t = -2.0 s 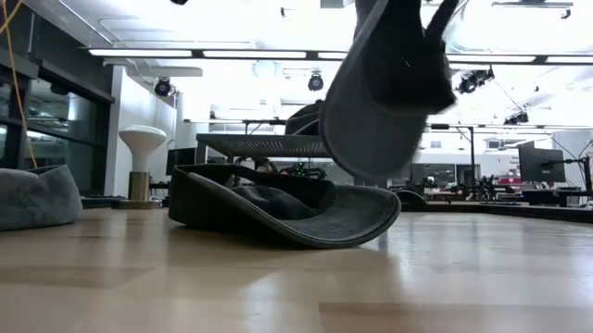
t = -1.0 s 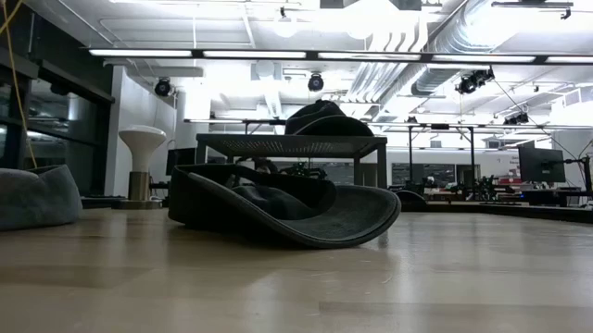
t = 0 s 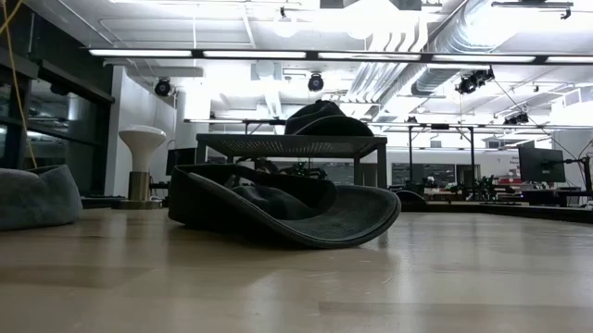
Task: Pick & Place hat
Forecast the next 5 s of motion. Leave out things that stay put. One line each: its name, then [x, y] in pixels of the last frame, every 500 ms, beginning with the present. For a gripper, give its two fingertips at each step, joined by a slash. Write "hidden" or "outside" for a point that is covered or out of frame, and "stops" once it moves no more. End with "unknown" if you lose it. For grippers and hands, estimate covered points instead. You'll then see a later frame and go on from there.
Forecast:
dark gray baseball cap: hidden hidden hidden [315, 1] [333, 2] [335, 3] [338, 4] [337, 5] [333, 9] [287, 14] [270, 29]

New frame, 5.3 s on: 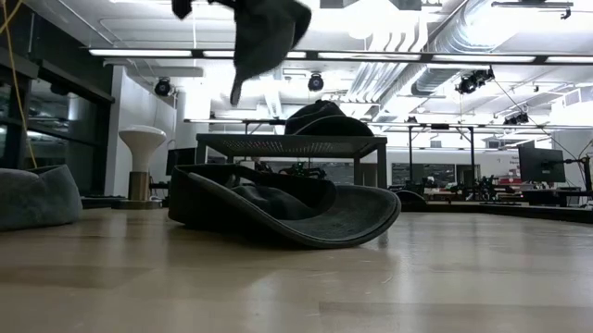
dark gray baseball cap: [266, 40] [257, 70] [248, 100] [252, 105] [256, 109] [259, 109] [263, 106] [264, 109] [264, 110] [264, 111] [259, 112]
robot's left gripper: [247, 18]/[247, 18] [245, 56]/[245, 56] [243, 77]/[243, 77] [253, 85]/[253, 85] [255, 98]/[255, 98] [258, 95]/[258, 95] [259, 89]/[259, 89] [264, 97]/[264, 97] [264, 102]/[272, 96] [267, 102]/[279, 94] [265, 90]/[276, 82]
robot's right gripper: outside outside outside outside outside [372, 29]/[375, 35] [369, 73]/[369, 73] [372, 88]/[372, 88] stops

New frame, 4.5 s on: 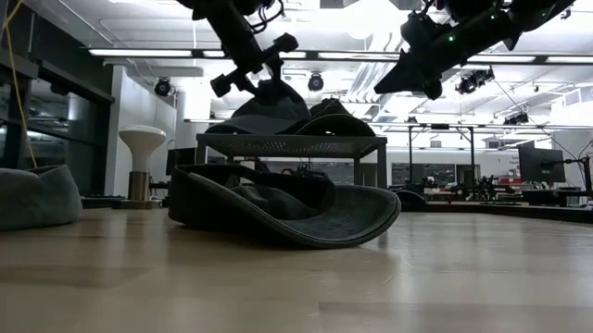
dark gray baseball cap: [264, 111] [259, 112] [255, 113] [250, 115] [239, 116] stops
robot's left gripper: [267, 102]/[279, 94] [265, 90]/[276, 82] [268, 83]/[280, 74] [264, 70]/[276, 61] [267, 66]/[278, 57] [268, 58]/[279, 48] [241, 51]/[249, 43] [184, 75]/[187, 70] [179, 82]/[172, 76] [178, 105]/[173, 113] [179, 120]/[174, 133]

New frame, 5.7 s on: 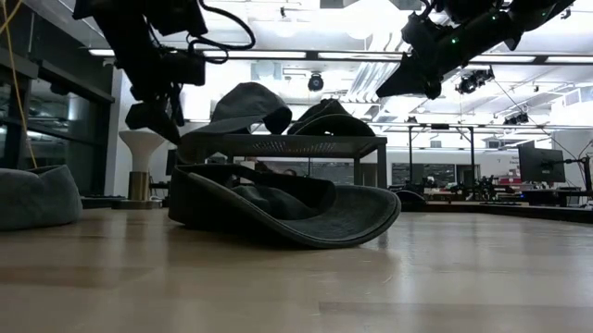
robot's left gripper: [182, 123]/[180, 140] [187, 117]/[187, 134] [189, 123]/[189, 130] [192, 129]/[192, 129] [206, 102]/[206, 102] [183, 86]/[183, 86] [175, 99]/[182, 92] [166, 138]/[178, 116] [181, 146]/[191, 125] [193, 143]/[199, 126] [198, 135]/[200, 128]

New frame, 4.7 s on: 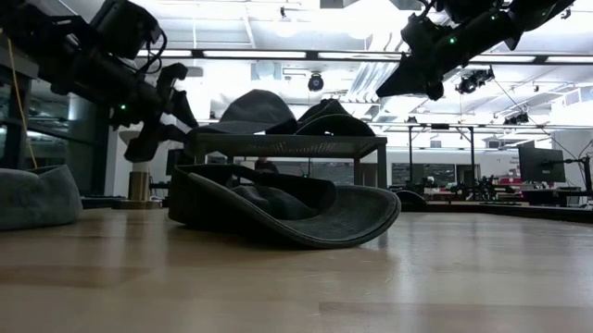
dark gray baseball cap: [247, 117] [253, 118] [256, 119] [255, 118] [254, 116] [254, 114] [255, 113] [255, 111] [258, 101] [261, 92] [256, 86]
robot's left gripper: [195, 140]/[199, 128] [203, 126]/[204, 121] [207, 112]/[208, 111] [205, 99]/[205, 98] [205, 98]/[205, 97] [205, 98]/[205, 97] [207, 93]/[207, 92] [207, 92]/[207, 91] [204, 80]/[204, 79] [206, 67]/[206, 66] [207, 44]/[207, 43]

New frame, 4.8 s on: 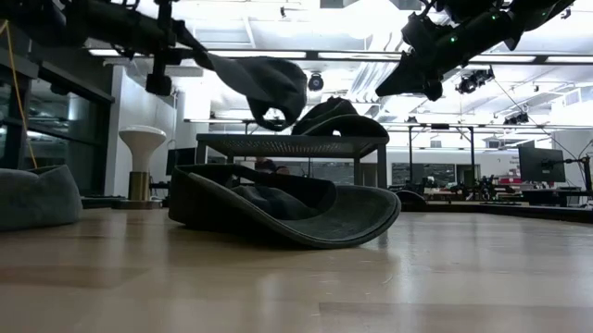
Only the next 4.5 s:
dark gray baseball cap: [262, 86] [247, 86] [247, 91] [252, 89] [260, 89] [261, 93] [259, 99] [259, 105] [256, 110] [253, 116]
robot's left gripper: [208, 52]/[208, 51] [198, 45]/[198, 44] [196, 50]/[196, 49] [213, 38]/[213, 37] [226, 39]/[227, 38] [226, 43]/[227, 42] [229, 60]/[230, 59] [231, 72]/[233, 69] [236, 82]/[241, 74] [239, 114]/[249, 101]

